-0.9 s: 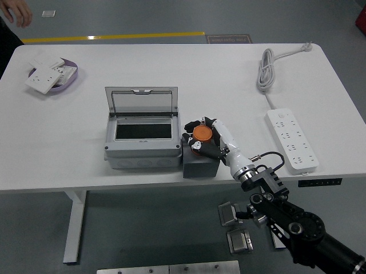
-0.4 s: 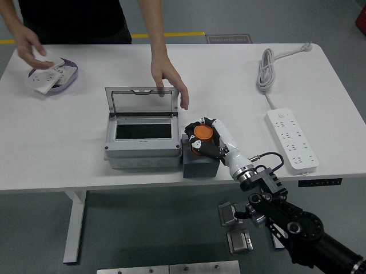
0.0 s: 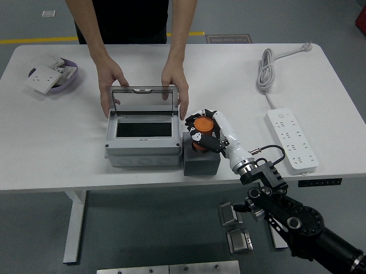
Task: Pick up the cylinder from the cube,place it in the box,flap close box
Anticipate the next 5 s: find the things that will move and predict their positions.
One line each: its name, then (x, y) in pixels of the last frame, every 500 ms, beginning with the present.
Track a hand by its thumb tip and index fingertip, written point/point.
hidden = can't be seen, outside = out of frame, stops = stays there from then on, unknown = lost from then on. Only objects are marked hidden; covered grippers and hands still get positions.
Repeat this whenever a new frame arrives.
orange cylinder: (202, 134) (170, 116) (163, 110) (161, 108) (161, 108) (167, 114) (154, 121) stops
grey box with transparent flap: (144, 127) (146, 117) (146, 117) (146, 117) (146, 117) (146, 117) (146, 117) (146, 117) (146, 117) (146, 117) (146, 122)
white and black robot hand: (189, 128)/(186, 122) (154, 121)/(148, 111) (149, 117)/(143, 110) (145, 113)/(140, 109) (142, 110)/(137, 107) (151, 119)/(142, 103) (142, 119)/(137, 103) (123, 103)/(117, 86) (142, 73)/(138, 56) (161, 84)/(158, 70) (147, 99)/(142, 84)
human hand on the left: (126, 88)/(118, 103) (124, 72)/(111, 94) (82, 23)/(83, 31) outside outside outside outside outside outside outside outside
human hand on the right: (165, 99)/(179, 105) (162, 76)/(177, 82) (141, 86)/(138, 95) (138, 80)/(138, 95) (136, 76)/(138, 96) stops

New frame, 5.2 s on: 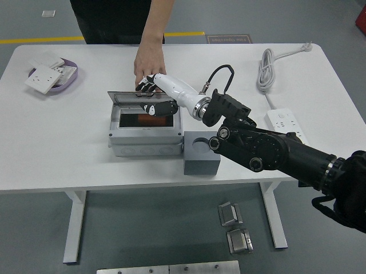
white and black robot hand: (141, 104)/(136, 89) (144, 112)/(137, 98) (149, 113)/(144, 98) (146, 118)/(141, 103) (166, 100)/(161, 84) (221, 72)/(221, 54) (289, 49)/(295, 32) (326, 45)/(334, 31) (335, 47)/(343, 33) (336, 49)/(343, 37) (341, 52)/(349, 40)

